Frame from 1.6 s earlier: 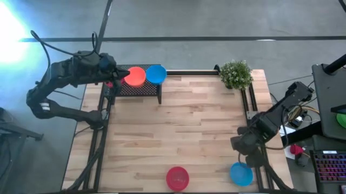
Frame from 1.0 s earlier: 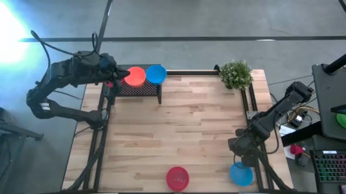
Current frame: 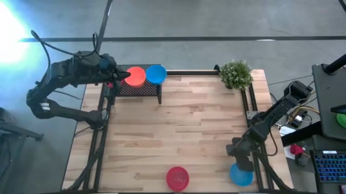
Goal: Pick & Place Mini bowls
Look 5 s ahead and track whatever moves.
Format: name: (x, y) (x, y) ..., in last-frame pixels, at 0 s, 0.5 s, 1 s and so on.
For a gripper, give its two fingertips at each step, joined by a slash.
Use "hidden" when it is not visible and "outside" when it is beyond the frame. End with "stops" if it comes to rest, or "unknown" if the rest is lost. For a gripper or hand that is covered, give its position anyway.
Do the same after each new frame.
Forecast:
blue mini bowl: (241, 174) (241, 172) (241, 169) (230, 167) (208, 138) (192, 125) (183, 123) (183, 124) stops
robot's left gripper: (130, 74)/(130, 74) (130, 74)/(130, 74) (130, 74)/(130, 74) (130, 74)/(130, 74) (130, 75)/(130, 75) (130, 75)/(130, 75) (130, 76)/(130, 76) (130, 76)/(130, 76) (130, 76)/(130, 76) (132, 78)/(132, 78) (142, 87)/(142, 87)
robot's right gripper: (239, 166)/(237, 162) (242, 163)/(241, 159) (241, 161)/(240, 160) (232, 164)/(232, 164) (211, 136)/(211, 136) (195, 112)/(195, 112) (188, 118)/(188, 118) (186, 118)/(186, 118) (185, 119)/(186, 117) (184, 117)/(186, 113) (188, 103)/(189, 100)

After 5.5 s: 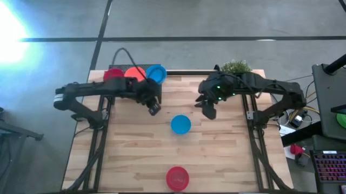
blue mini bowl: (181, 124) (181, 124) (181, 124) (181, 124) (181, 124) (181, 124) (180, 126) (176, 109) (164, 84) (155, 65) (155, 67)
robot's left gripper: (157, 102)/(157, 102) (162, 109)/(162, 109) (166, 117)/(167, 117) (170, 117)/(172, 118) (172, 119)/(174, 120) (174, 122)/(176, 123) (175, 122)/(175, 122) (172, 105)/(172, 105) (158, 77)/(158, 77) (147, 60)/(147, 60) (149, 63)/(149, 63)
robot's right gripper: (195, 105)/(195, 101) (205, 107)/(205, 103) (207, 107)/(207, 103) stops

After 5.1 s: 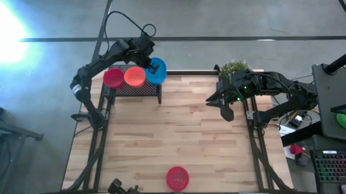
robot's left gripper: (148, 63)/(148, 63) (149, 65)/(149, 65) (148, 66)/(149, 67) (147, 65)/(149, 67) (147, 61)/(149, 63) (148, 66)/(148, 67) (148, 63)/(148, 63) (150, 79)/(150, 79) (151, 100)/(151, 100) (144, 114)/(144, 114) (139, 115)/(139, 115)
robot's right gripper: (206, 104)/(206, 102) (206, 104)/(206, 102) (206, 104)/(206, 102) (206, 104)/(206, 102) (206, 104)/(206, 102) (206, 103)/(206, 101) (206, 103)/(206, 101) (206, 106)/(206, 104) (204, 119)/(204, 119) (204, 155)/(204, 155) (200, 174)/(200, 174)

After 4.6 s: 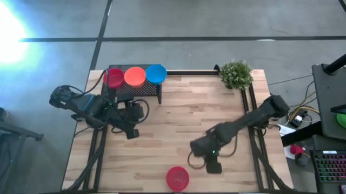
crimson mini bowl: (177, 178) (177, 178) (177, 178) (177, 178) (178, 178) (178, 178) (180, 162) (181, 144) (177, 118) (174, 101) (172, 97)
robot's left gripper: (143, 115)/(143, 115) (139, 115)/(139, 115) (138, 118)/(138, 118) (138, 120)/(138, 120) (138, 121)/(138, 121) (137, 122)/(137, 122) (137, 122)/(137, 122) (137, 121)/(137, 121) (146, 112)/(146, 115) (155, 98)/(157, 102) (158, 93)/(162, 96)
robot's right gripper: (207, 162)/(207, 162) (198, 175)/(198, 175) (191, 170)/(191, 170) (188, 165)/(188, 165) (184, 169)/(184, 166) (182, 171)/(183, 167) (184, 168)/(185, 168) (186, 135)/(186, 135) (185, 108)/(185, 108) (178, 89)/(178, 89) (177, 83)/(177, 83)

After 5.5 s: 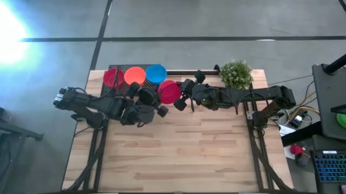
crimson mini bowl: (169, 92) (169, 91) (169, 91) (170, 94) (163, 92) (144, 82) (124, 71) (112, 67) (112, 71) (113, 74) (113, 75)
robot's left gripper: (159, 86)/(162, 88) (161, 86)/(161, 86) (161, 86)/(161, 86) (162, 87)/(162, 87) (161, 85)/(161, 85) (147, 71)/(147, 71) (113, 62)/(113, 62) (100, 65)/(100, 65) (100, 73)/(100, 73) (102, 74)/(102, 74) (102, 75)/(103, 75)
robot's right gripper: (176, 83)/(176, 83) (176, 84)/(176, 83) (176, 83)/(176, 83) (175, 85)/(176, 83) (179, 88)/(183, 82) (184, 94)/(187, 87) (187, 96)/(190, 89) stops

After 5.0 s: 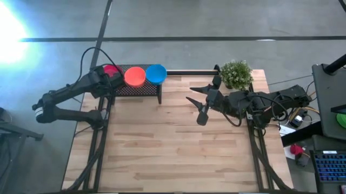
robot's left gripper: (102, 75)/(103, 75) (102, 76)/(105, 75) (108, 71)/(108, 71) (128, 81)/(128, 81) (127, 95)/(127, 95) (116, 98)/(116, 98) (108, 98)/(108, 98) (107, 98)/(107, 98) (118, 104)/(118, 104) (130, 111)/(130, 111) (136, 119)/(136, 119)
robot's right gripper: (187, 96)/(190, 89) (187, 96)/(190, 88) (193, 91)/(195, 87) (212, 112)/(212, 112) (226, 118)/(226, 118) (240, 114)/(239, 114) (248, 111)/(248, 111) (255, 109)/(255, 109) (245, 114)/(245, 114) (232, 119)/(232, 119) (227, 122)/(227, 122)

